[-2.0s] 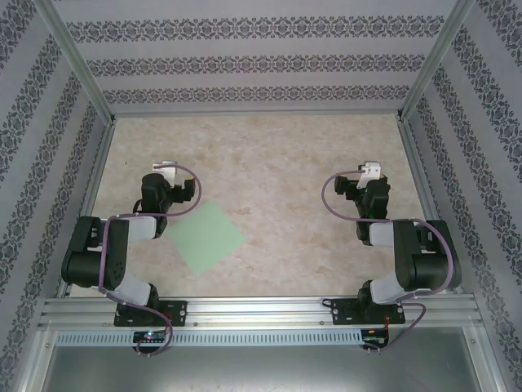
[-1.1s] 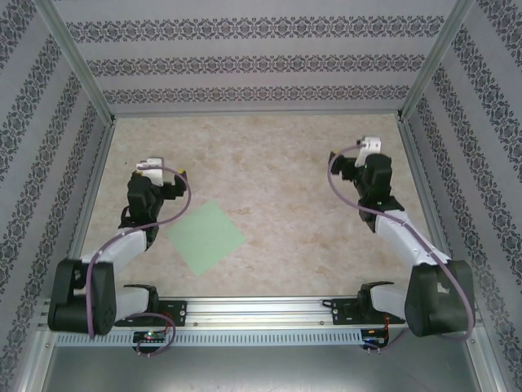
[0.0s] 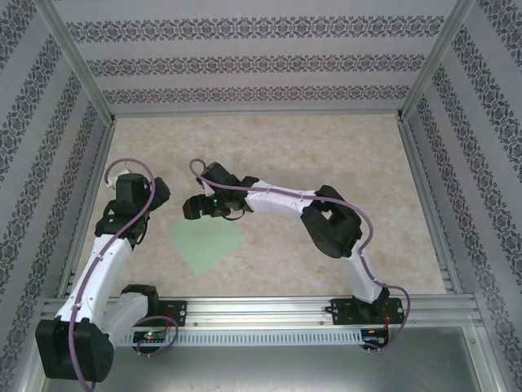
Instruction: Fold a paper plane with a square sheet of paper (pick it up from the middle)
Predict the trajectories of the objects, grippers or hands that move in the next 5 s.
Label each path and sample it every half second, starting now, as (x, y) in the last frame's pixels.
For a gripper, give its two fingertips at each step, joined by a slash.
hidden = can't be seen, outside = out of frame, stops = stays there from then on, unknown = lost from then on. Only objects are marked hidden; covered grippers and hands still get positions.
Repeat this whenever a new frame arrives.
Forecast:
light green paper sheet: (206, 236) (211, 234) (272, 220) (281, 219) stops
robot's left gripper: (132, 204)/(158, 187) (134, 207)/(160, 191) (169, 202)/(194, 191) (182, 194)/(208, 186) (171, 191)/(197, 181) (194, 203)/(218, 193) (217, 211)/(241, 204) stops
robot's right gripper: (187, 215)/(207, 214) (198, 222)/(219, 222) (259, 203)/(279, 208) (261, 197)/(288, 200) (267, 192)/(292, 193) (267, 207)/(292, 204) (270, 219)/(294, 214) (267, 222)/(291, 217) stops

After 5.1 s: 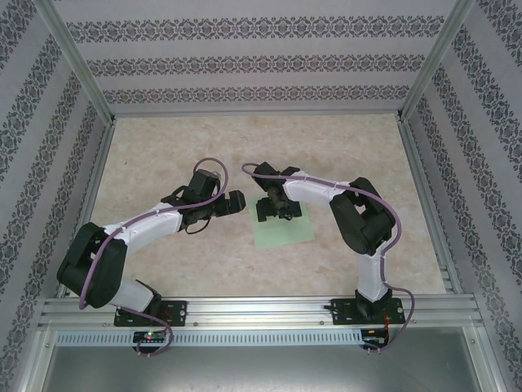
light green paper sheet: (281, 218) (281, 218) (277, 213) (267, 205) (260, 204) (266, 210) (267, 213) stops
robot's right gripper: (265, 219)/(289, 216) (267, 218)/(287, 216) (268, 211)/(280, 211) (259, 194)/(269, 197) (258, 203)/(267, 210) (266, 206)/(282, 214) (273, 212)/(290, 219) stops

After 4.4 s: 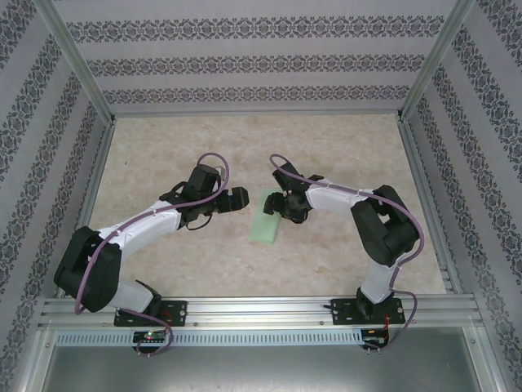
robot's left gripper: (222, 204)/(245, 199) (222, 204)/(245, 199) (223, 204)/(244, 200) (223, 204)/(244, 200) (230, 204)/(242, 201) (245, 204)/(246, 204) (258, 211)/(258, 210) (259, 215)/(259, 215) stops
robot's right gripper: (269, 212)/(288, 218) (270, 213)/(289, 218) (270, 213)/(289, 218) (270, 213)/(289, 219) (270, 213)/(289, 219) (270, 213)/(289, 219) (270, 213)/(289, 219) (270, 213)/(289, 219) (269, 210)/(289, 216) (269, 205)/(270, 206) (271, 217)/(273, 218)

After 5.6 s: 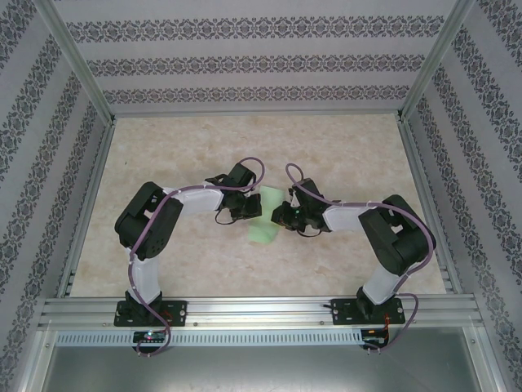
robot's right gripper: (272, 220)/(275, 222) (269, 225)/(272, 227) (265, 226)/(268, 228) (264, 231)/(267, 232) (262, 232)/(265, 233) (263, 236)/(266, 238) (261, 241)/(264, 243) (263, 245)/(266, 246) (269, 216)/(272, 218) (274, 218)/(277, 221) (272, 209)/(275, 211)

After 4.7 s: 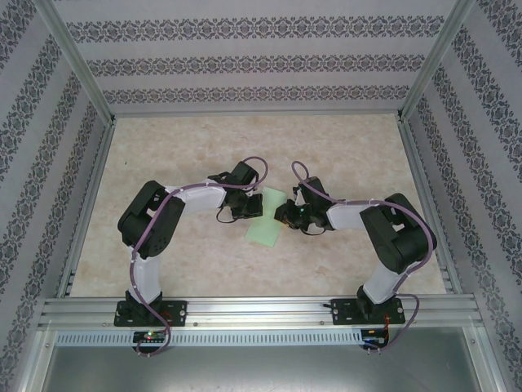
robot's right gripper: (274, 218)/(277, 220) (272, 203)/(275, 205) (274, 207)/(277, 209) (277, 202)/(280, 204) (279, 194)/(282, 197) (280, 195)/(284, 198) (282, 195)/(285, 198) (281, 185)/(285, 189) (283, 193)/(286, 197) (280, 196)/(283, 199) (272, 228)/(276, 230)

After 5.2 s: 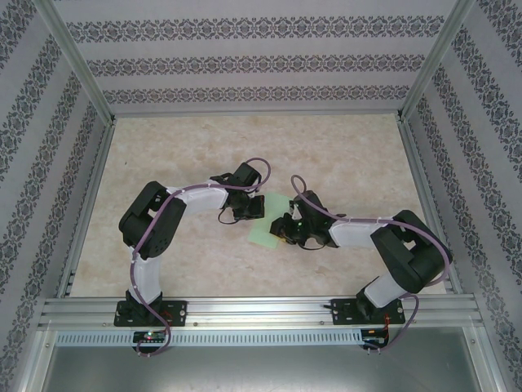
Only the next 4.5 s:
robot's left gripper: (260, 217)/(261, 217) (260, 217)/(261, 217) (259, 221)/(259, 220) (250, 208)/(254, 207) (244, 208)/(249, 207) (244, 209)/(249, 208) (243, 211)/(249, 210) (243, 214)/(248, 213) (228, 213)/(234, 211) (209, 210)/(215, 207)
robot's right gripper: (269, 232)/(273, 235) (268, 244)/(272, 247) (283, 230)/(290, 233) (284, 212)/(291, 216) (281, 212)/(288, 216) (274, 204)/(280, 207) (266, 197)/(272, 199) (284, 195)/(296, 198) (259, 236)/(271, 226) (256, 249)/(263, 234)

